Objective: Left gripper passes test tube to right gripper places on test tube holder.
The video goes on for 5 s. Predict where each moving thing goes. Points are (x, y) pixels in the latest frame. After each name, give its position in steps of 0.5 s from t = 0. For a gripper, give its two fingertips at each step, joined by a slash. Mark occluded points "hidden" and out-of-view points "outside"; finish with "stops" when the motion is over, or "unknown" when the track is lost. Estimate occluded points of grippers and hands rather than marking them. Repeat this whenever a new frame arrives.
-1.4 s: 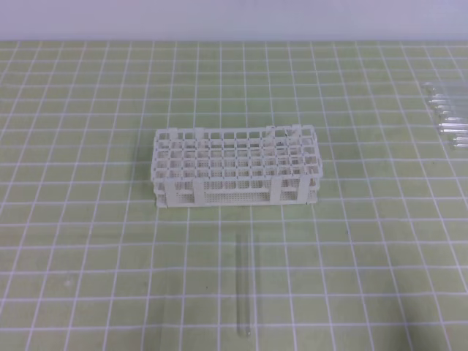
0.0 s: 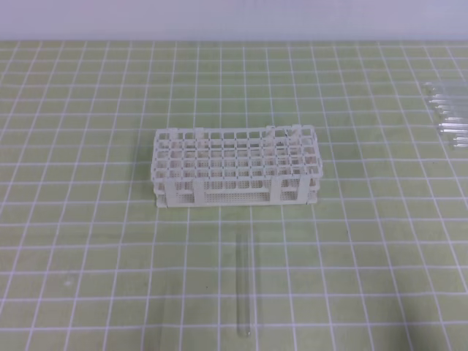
left gripper: outside outside outside outside outside outside outside (81, 196)/(95, 209) (155, 230)/(183, 238) (215, 259)/(247, 262) (230, 267)/(270, 270)
right gripper: outside outside outside outside outside outside outside outside (430, 229)/(431, 213) (451, 245)/(451, 229) (463, 251)/(462, 235)

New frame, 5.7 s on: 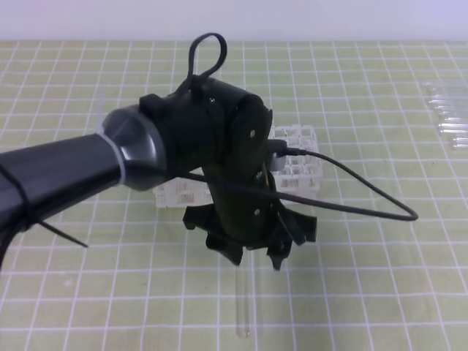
clear glass test tube: (244, 285) (244, 285) (244, 285) (244, 285) (244, 285) (244, 285) (243, 285) (242, 273) (245, 206) (232, 149) (140, 150)
left gripper: (238, 265)/(277, 269) (236, 301)/(275, 311) (224, 310)/(263, 322) (233, 309)/(271, 320) (231, 311)/(268, 323) (227, 313)/(264, 325) (229, 312)/(261, 324) (232, 305)/(245, 312) (225, 241)/(236, 247) (209, 188)/(219, 193) (146, 196)/(164, 205)
right gripper: outside outside outside outside outside outside outside outside outside (429, 218)/(429, 203) (305, 150)/(307, 139)

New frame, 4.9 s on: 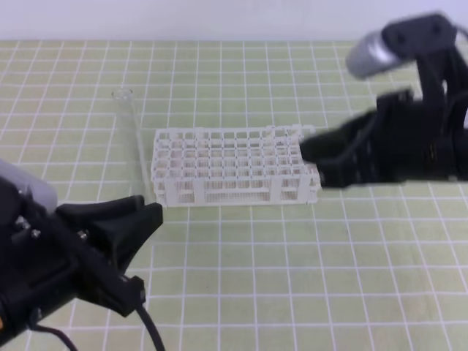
clear glass test tube: (135, 151) (174, 142) (184, 151) (188, 155) (188, 155) (188, 155) (191, 153) (195, 151) (198, 148) (204, 144) (221, 136)
left gripper: (140, 199)/(159, 208) (182, 180)/(200, 190) (186, 186)/(203, 198) (188, 189)/(205, 201) (188, 189)/(205, 201) (188, 189)/(205, 201) (189, 189)/(207, 202) (189, 187)/(208, 201) (189, 185)/(209, 201) (177, 183)/(210, 204) (118, 213)/(142, 235)
right gripper: (302, 154)/(303, 143) (323, 126)/(333, 113) (278, 121)/(304, 102) (189, 146)/(244, 107) (158, 120)/(219, 85) (146, 119)/(201, 89) (150, 113)/(194, 91) (155, 108)/(188, 92) (159, 104)/(184, 92) (166, 96)/(185, 86) (185, 80)/(204, 69)

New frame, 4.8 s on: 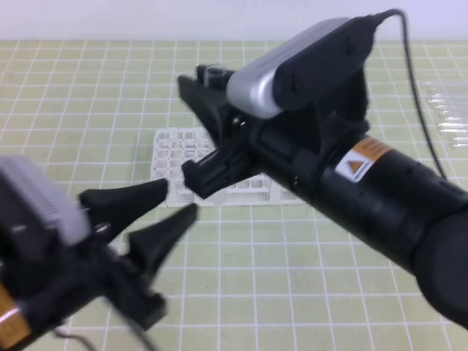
clear glass test tube: (216, 136) (229, 135) (233, 137) (232, 136) (232, 137) (230, 105) (209, 108) (183, 123) (157, 137) (151, 140) (153, 143)
left gripper: (165, 185)/(195, 209) (47, 254)/(61, 274) (27, 297)/(38, 315) (46, 309)/(60, 324) stops
right gripper: (179, 80)/(199, 69) (194, 79)/(212, 69) (198, 82)/(217, 73) (199, 83)/(217, 74) (199, 86)/(216, 77) (193, 54)/(210, 45) (174, 61)/(189, 52) (151, 80)/(165, 72) (127, 99)/(140, 92) (123, 103)/(135, 96) (124, 106)/(136, 99)

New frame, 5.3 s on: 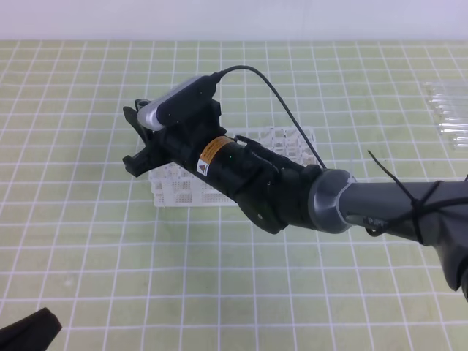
clear glass test tube: (154, 146) (156, 154) (158, 165) stops
right gripper: (124, 109)/(137, 102) (124, 107)/(142, 96) (131, 74)/(159, 57) (211, 69)/(234, 53) (364, 165)/(374, 148) (449, 219)/(452, 206) outside outside outside outside outside

